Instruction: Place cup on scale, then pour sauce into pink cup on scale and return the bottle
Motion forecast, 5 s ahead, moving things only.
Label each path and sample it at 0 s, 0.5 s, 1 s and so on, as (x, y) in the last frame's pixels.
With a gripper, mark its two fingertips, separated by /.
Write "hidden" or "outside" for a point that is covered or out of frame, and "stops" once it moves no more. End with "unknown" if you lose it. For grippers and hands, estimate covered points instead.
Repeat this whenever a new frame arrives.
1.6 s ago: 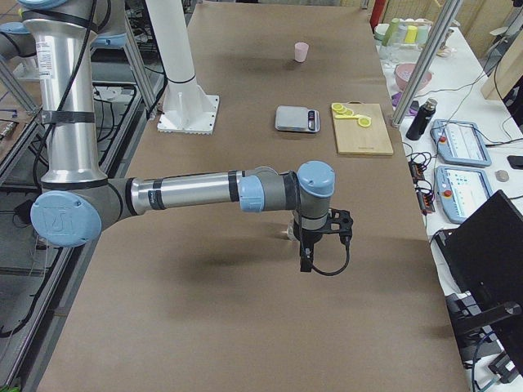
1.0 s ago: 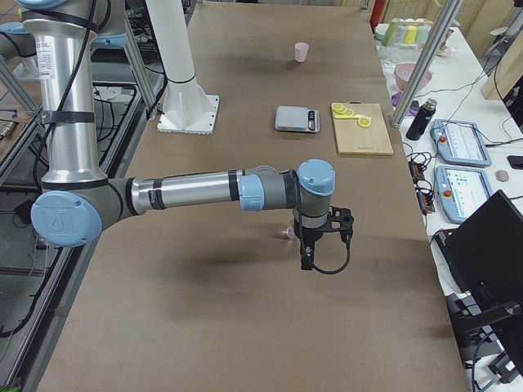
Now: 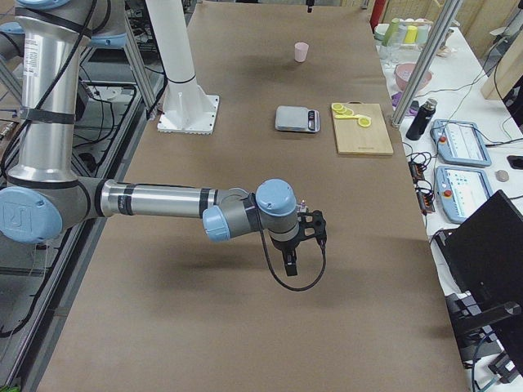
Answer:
robot's left gripper: (307, 7)/(309, 14) (305, 22)/(306, 30) (302, 30)/(303, 38) (302, 34)/(303, 41) (300, 40)/(301, 46) (299, 43)/(299, 48) (299, 45)/(299, 49) (299, 47)/(299, 48) (302, 47)/(302, 47) (305, 44)/(305, 44) (306, 45)/(306, 45)
robot's right gripper: (290, 243)/(293, 271) (287, 247)/(296, 274) (284, 251)/(296, 277) (283, 239)/(298, 263) (285, 242)/(302, 265) (301, 230)/(318, 251) (297, 224)/(316, 243) (289, 229)/(308, 248) (288, 230)/(309, 247) (289, 227)/(311, 241) (288, 223)/(310, 236)

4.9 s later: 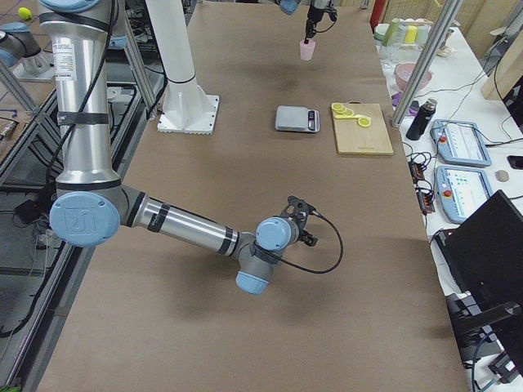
pink cup: (307, 50) (307, 58) (307, 66) (305, 75) (304, 83) (302, 91) (300, 97) (298, 102) (297, 106) (296, 110) (296, 111)
clear glass sauce bottle: (297, 223) (297, 223) (297, 223) (298, 223) (299, 223) (300, 221) (300, 218) (306, 203) (314, 183) (322, 162) (322, 148)
robot's left gripper: (306, 44)/(306, 45) (307, 51)/(307, 51) (303, 60)/(303, 60) (302, 69)/(302, 70) (302, 79)/(302, 79) (298, 85)/(298, 85) (296, 91)/(297, 92) (295, 97)/(295, 98) (292, 103)/(293, 103) stops
robot's right gripper: (288, 224)/(310, 236) (287, 221)/(310, 233) (289, 219)/(311, 231) (290, 216)/(312, 228) (290, 214)/(312, 226) (290, 213)/(310, 224) (292, 212)/(307, 221) (295, 201)/(310, 210) (309, 181)/(323, 190) (319, 154)/(332, 163) (323, 142)/(335, 151)

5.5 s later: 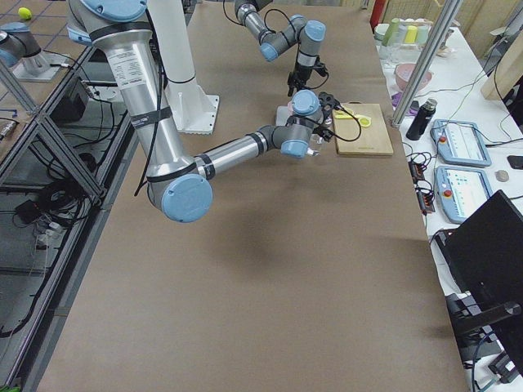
clear glass sauce bottle: (317, 137) (311, 133) (304, 130) (298, 126) (297, 126) (296, 129) (298, 130) (302, 130) (298, 131) stops
robot's left gripper: (291, 99)/(297, 107) (294, 88)/(301, 97) (298, 72)/(306, 80) (302, 57)/(309, 65) (308, 39)/(312, 46) (312, 26)/(314, 34) (313, 15)/(313, 24) (313, 7)/(313, 15) outside/(312, 8) stops
robot's right gripper: (315, 131)/(327, 139) (307, 122)/(318, 130) (300, 123)/(312, 130) (294, 119)/(307, 124) (293, 120)/(305, 124) (292, 123)/(305, 126) (295, 123)/(308, 126) (299, 125)/(312, 126) (295, 126)/(307, 126) stops

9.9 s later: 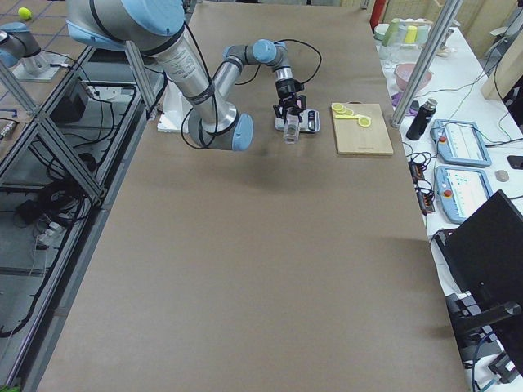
clear glass sauce bottle: (292, 127) (291, 126) (290, 125) (289, 124) (288, 124) (288, 124) (288, 123) (295, 129) (301, 135) (308, 142) (304, 165)
robot's right gripper: (288, 128)/(300, 124) (287, 127)/(300, 123) (286, 126)/(299, 121) (284, 126)/(297, 122) (283, 127)/(296, 122) (284, 125)/(297, 120) (285, 124)/(298, 119) (290, 121)/(302, 116) (303, 125)/(316, 121) (304, 137)/(317, 136) (299, 158)/(312, 161)

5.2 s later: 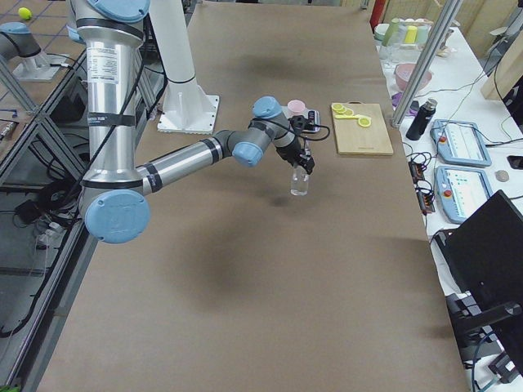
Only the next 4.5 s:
clear glass sauce bottle: (302, 176) (299, 199) (300, 204) (303, 207) (305, 210) (304, 212) (303, 214) stops
robot's right gripper: (297, 168)/(310, 173) (296, 190)/(309, 200) (293, 198)/(305, 209) (295, 199)/(307, 211) (302, 200)/(313, 212) (307, 195)/(318, 207) (305, 202)/(315, 215) (302, 207)/(311, 221) stops

